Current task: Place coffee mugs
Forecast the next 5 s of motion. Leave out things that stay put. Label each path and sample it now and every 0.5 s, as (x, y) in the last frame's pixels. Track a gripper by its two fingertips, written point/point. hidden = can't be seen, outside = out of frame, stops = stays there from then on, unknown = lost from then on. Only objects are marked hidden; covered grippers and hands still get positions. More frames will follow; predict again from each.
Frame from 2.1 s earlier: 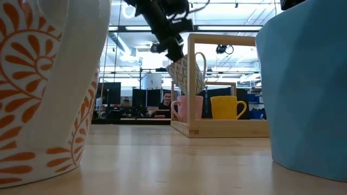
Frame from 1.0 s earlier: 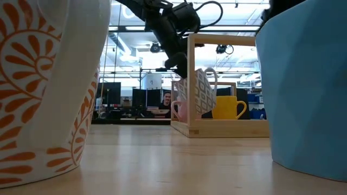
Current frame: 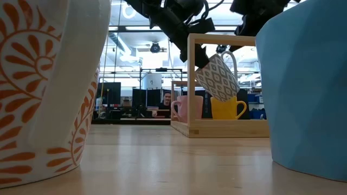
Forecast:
gray diamond-patterned mug: (217, 76) (217, 76) (218, 76) (224, 69) (227, 67) (228, 67) (229, 69) (229, 71) (226, 76) (227, 87) (232, 96)
robot's left gripper: (214, 71)/(214, 71) (214, 70)/(214, 71) (215, 70)/(215, 70) (220, 64)/(220, 64) (222, 62)/(222, 62) (222, 61)/(222, 62) (222, 60)/(223, 61) (217, 60)/(218, 62) (216, 47)/(218, 49) stops
robot's right gripper: (234, 48)/(232, 51) (227, 57)/(224, 60) (227, 59)/(224, 61) (236, 47)/(233, 49) (235, 46)/(233, 48) (235, 46)/(233, 48) (235, 49)/(233, 50) (236, 53)/(235, 54) (236, 61)/(235, 62) (238, 72)/(237, 73) (244, 81)/(244, 82)

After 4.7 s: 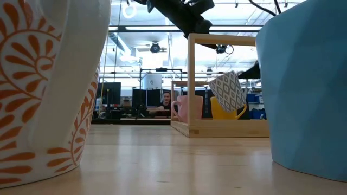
gray diamond-patterned mug: (229, 92) (234, 100) (232, 103) (231, 105) (233, 106) stops
robot's left gripper: (214, 46)/(216, 47) (214, 46)/(216, 47) (214, 46)/(216, 47) (214, 46)/(216, 47) (214, 46)/(216, 47) (214, 46)/(216, 47) (214, 46)/(216, 47) (214, 46)/(216, 47) (214, 47)/(216, 48) (214, 47)/(216, 48) (196, 30)/(197, 30)
robot's right gripper: (240, 76)/(240, 77) (246, 84)/(246, 85) (243, 92)/(243, 93) (243, 94)/(243, 94) (247, 104)/(248, 105) (248, 106)/(250, 106) (248, 106)/(251, 106) (250, 109)/(253, 110) (248, 107)/(252, 107) (258, 97)/(260, 99) (262, 78)/(265, 82)

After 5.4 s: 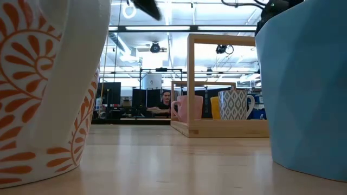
robot's left gripper: (160, 20)/(160, 19) (111, 23)/(109, 20) (98, 27)/(99, 25) (93, 37)/(95, 35) (66, 64)/(67, 63) (62, 82)/(63, 82) (61, 85)/(62, 85) (66, 75)/(65, 74) (54, 67)/(51, 66) (55, 67)/(48, 65) (49, 71)/(42, 70)
robot's right gripper: (261, 64)/(260, 73) (262, 54)/(259, 65) (261, 47)/(256, 59) (263, 45)/(257, 58) stops

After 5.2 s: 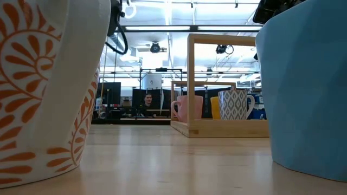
yellow and white patterned mug: hidden hidden hidden hidden (129, 78) (168, 72) (179, 82) (188, 94) (185, 101) (186, 102) (185, 104)
robot's left gripper: (44, 81)/(37, 79) (51, 88)/(45, 87) (41, 90)/(41, 90) (54, 82)/(54, 82) (115, 71)/(115, 71) (152, 70)/(153, 69) (171, 78)/(172, 77) (174, 91)/(175, 90) (174, 98)/(175, 97) stops
robot's right gripper: (264, 45)/(258, 57) (264, 45)/(258, 57) (264, 45)/(257, 57) (263, 45)/(257, 57) (252, 35)/(245, 47) (236, 19)/(228, 28) (230, 29)/(223, 36) (226, 38)/(222, 43) (225, 40)/(221, 45) stops

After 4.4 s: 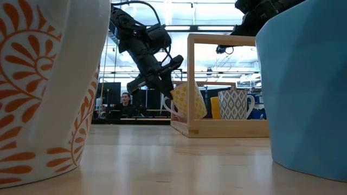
yellow and white patterned mug: (187, 102) (185, 104) (187, 105) (191, 106) stops
robot's left gripper: (174, 97)/(175, 97) (173, 98)/(175, 97) (174, 97)/(177, 95) (174, 98)/(182, 92) (182, 91)/(190, 83) (184, 69)/(190, 60) (162, 35)/(166, 22) (89, 28)/(90, 9) outside outside outside

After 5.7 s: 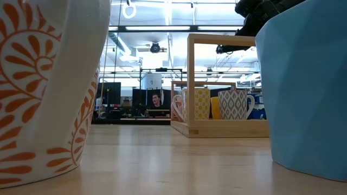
pale green mug: hidden hidden (100, 77) (144, 75) (164, 64) (171, 60) (173, 58) (169, 60) (167, 61) (175, 62) (197, 52)
robot's left gripper: outside (18, 71)/(17, 70) (97, 71)/(96, 71) (139, 71)/(139, 71) (159, 62)/(159, 62) (166, 57)/(166, 57) (169, 55)/(169, 55) (164, 58)/(164, 58) stops
robot's right gripper: (228, 44)/(224, 50) (228, 44)/(224, 50) (225, 41)/(222, 47) (215, 27)/(212, 36) (194, 22)/(189, 32) (185, 31)/(180, 41) (184, 31)/(179, 41) (187, 39)/(184, 45) (186, 41)/(184, 45) (189, 44)/(187, 47) (210, 29)/(208, 32)

